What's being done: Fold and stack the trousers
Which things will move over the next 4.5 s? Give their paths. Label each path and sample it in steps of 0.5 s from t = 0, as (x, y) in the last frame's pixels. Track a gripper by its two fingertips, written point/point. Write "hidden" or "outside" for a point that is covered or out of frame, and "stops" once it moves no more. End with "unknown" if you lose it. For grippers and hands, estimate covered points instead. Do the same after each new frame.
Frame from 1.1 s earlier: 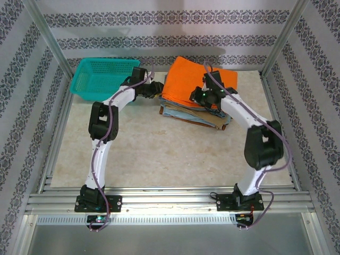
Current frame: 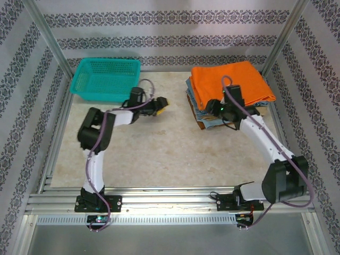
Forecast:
stack of folded trousers: (228, 93) (230, 90) (237, 84) (243, 80) stops
robot's left gripper: (165, 108)/(170, 104) (144, 125)/(149, 122) (135, 129)/(143, 127) (137, 131)/(144, 128) (132, 120)/(142, 116) (99, 125)/(116, 119) (90, 132)/(110, 127) (95, 130)/(114, 128) (95, 117)/(114, 116) (96, 118)/(115, 117)
robot's right gripper: (210, 107)/(218, 111) (193, 130)/(203, 131) (199, 111)/(208, 113) (214, 107)/(223, 110) (214, 108)/(224, 112) (215, 115)/(233, 120) (211, 121)/(231, 119) (221, 121)/(240, 122) (224, 118)/(242, 120) (220, 114)/(239, 115)

